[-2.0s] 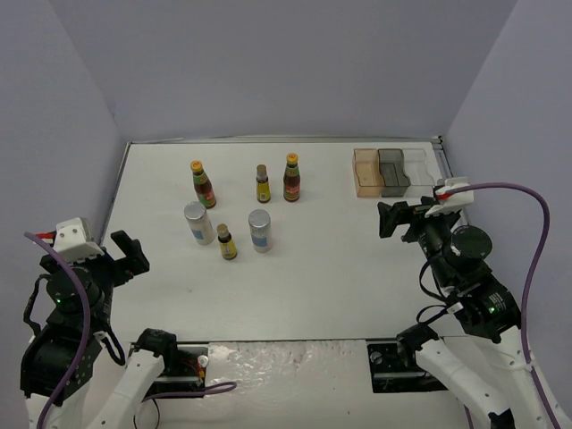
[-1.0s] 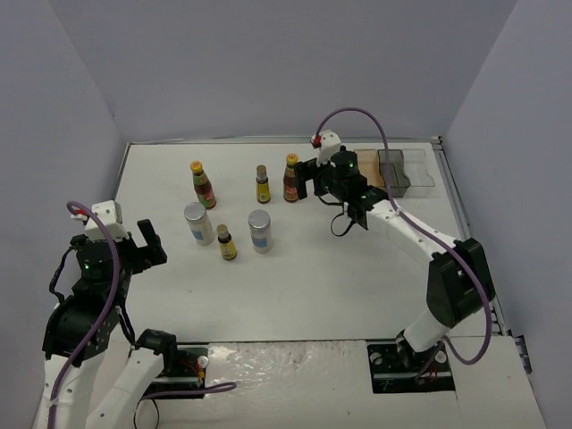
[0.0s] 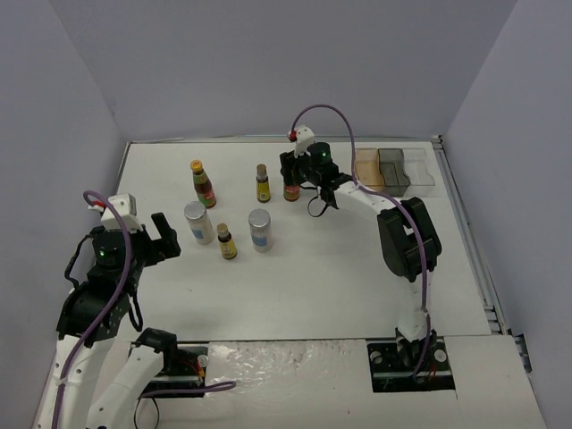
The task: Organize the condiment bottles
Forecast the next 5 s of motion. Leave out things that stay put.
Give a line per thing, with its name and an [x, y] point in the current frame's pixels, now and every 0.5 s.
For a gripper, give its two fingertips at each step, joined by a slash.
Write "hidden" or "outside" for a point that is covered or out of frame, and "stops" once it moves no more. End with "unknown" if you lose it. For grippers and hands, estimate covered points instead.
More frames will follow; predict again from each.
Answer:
red sauce bottle with yellow cap: [291, 179] [310, 176] [399, 140] [429, 140] [424, 149] [421, 148] stops
robot's left gripper: [139, 241]/[175, 233] [142, 237]/[178, 229] [145, 237]/[180, 229] [146, 239]/[181, 230] [147, 242]/[181, 232] [150, 244]/[184, 234] [151, 245]/[184, 235] [158, 225]/[192, 216] [181, 183]/[213, 179] [190, 180]/[217, 177] [192, 174]/[211, 173]
robot's right gripper: [281, 171]/[294, 165] [300, 167]/[309, 163] [397, 118]/[408, 118] [428, 124]/[439, 124] [421, 135]/[431, 136] [418, 134]/[428, 135] [407, 135]/[427, 136] [417, 119]/[448, 122] [409, 120]/[443, 129] [393, 154]/[426, 161] [393, 164]/[426, 169]

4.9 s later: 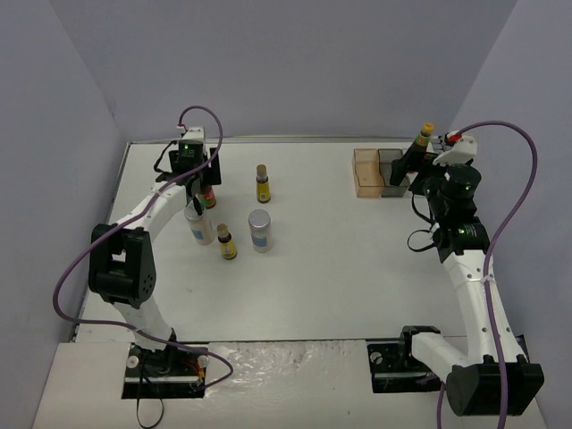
red sauce bottle with yellow cap: [203, 186] [203, 186] [217, 185] [256, 177] [304, 191] [321, 205] [322, 212] stops
robot's left gripper: [192, 176]/[214, 174] [197, 171]/[206, 171] [198, 168]/[208, 168] [235, 145]/[245, 148] [307, 175]/[316, 181] [326, 189]/[334, 194] [328, 197]/[336, 202] [319, 186]/[344, 201] [243, 159]/[276, 166] [142, 206]/[179, 200] [142, 239]/[178, 233]
robot's right gripper: [393, 162]/[426, 168] [394, 165]/[427, 169] [390, 167]/[423, 170] [390, 170]/[424, 172] [393, 173]/[427, 175] [389, 189]/[423, 192] [388, 193]/[422, 196] [384, 195]/[417, 196] [343, 201]/[373, 194] [310, 206]/[337, 196] [313, 202]/[327, 197]

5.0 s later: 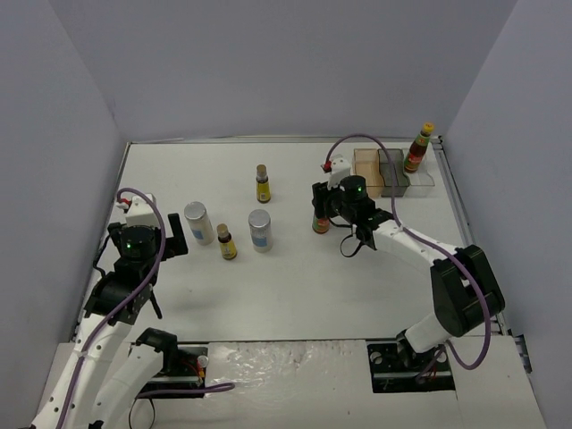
red sauce bottle with yellow cap: [322, 212] [346, 199] [425, 161] [427, 163] [426, 159] [424, 165] stops
robot's right gripper: [313, 202]/[327, 197] [330, 196]/[340, 193] [411, 146]/[423, 147] [426, 148]/[436, 149] [426, 141]/[436, 142] [423, 151]/[432, 152] [416, 149]/[440, 152] [394, 126]/[429, 124] [277, 193]/[303, 174] [246, 227]/[267, 205] [252, 235]/[264, 222]

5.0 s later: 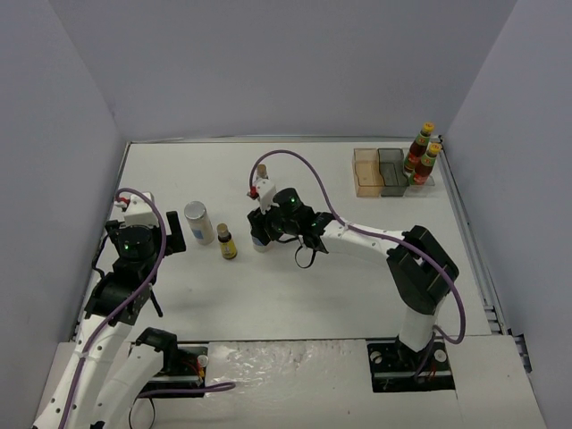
white shaker with blue label: [260, 231] [307, 197] [353, 171] [391, 154] stops
white shaker with blue label: [199, 223] [199, 223] [199, 223] [199, 223] [199, 223] [199, 223] [199, 223] [199, 223] [201, 221] [233, 211] [292, 206]
robot's left gripper: [139, 235]/[175, 229] [139, 235]/[175, 229] [140, 235]/[176, 230] [141, 235]/[177, 230] [142, 235]/[178, 231] [145, 235]/[181, 231] [159, 235]/[193, 230] [172, 215]/[204, 209] [192, 216]/[209, 213] [209, 192]/[226, 190] [297, 203]/[313, 209]
robot's right gripper: [253, 234]/[264, 223] [302, 190]/[316, 183] [378, 135]/[394, 134] [386, 144]/[401, 145] [388, 138]/[403, 140] [384, 146]/[400, 147] [385, 130]/[415, 132] [357, 144]/[388, 144] [356, 170]/[387, 171] [363, 174]/[395, 174] [368, 180]/[401, 179]

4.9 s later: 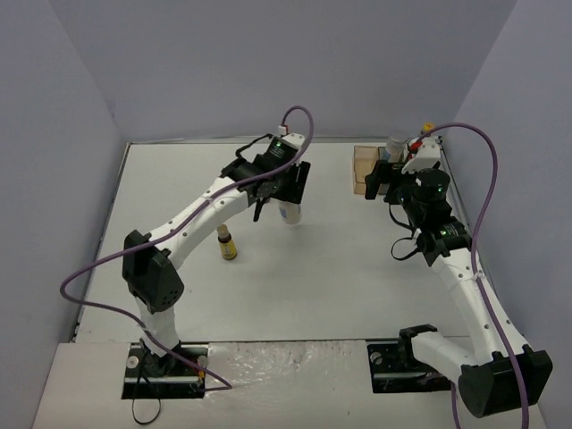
white shaker with blue label: [290, 201] [304, 226] [307, 231] [307, 231] [307, 231] [317, 224] [368, 174] [395, 159] [396, 169] stops
robot's left gripper: [282, 190]/[299, 195] [306, 219]/[321, 226] [286, 207]/[315, 220] [181, 190]/[216, 188] [157, 237]/[191, 234] [155, 231]/[190, 227] stops
robot's right gripper: [366, 178]/[399, 177] [366, 191]/[399, 187] [350, 200]/[380, 193] [304, 222]/[329, 206] [293, 231]/[316, 215] [301, 224]/[314, 215] [351, 159]/[368, 155] [391, 147]/[408, 147] [391, 154]/[408, 154] [388, 160]/[406, 160] [348, 146]/[378, 141]

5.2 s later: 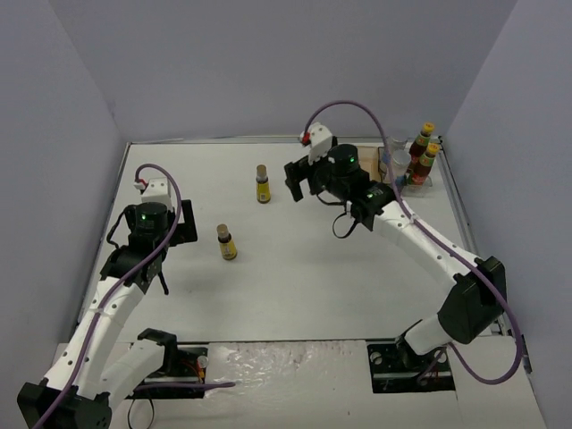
small bottle with yellow label: [226, 242] [226, 242] [226, 242] [227, 242] [294, 192] [344, 161] [368, 149] [366, 151] stops
robot's right gripper: [286, 182]/[313, 165] [228, 247]/[244, 222] [214, 251]/[228, 229] [216, 240]/[221, 233] [275, 201]/[282, 196] [357, 136]/[367, 134] [365, 138]/[373, 138] [360, 144]/[368, 144] [360, 143]/[368, 143] [354, 137]/[377, 136] [291, 132]/[318, 121]

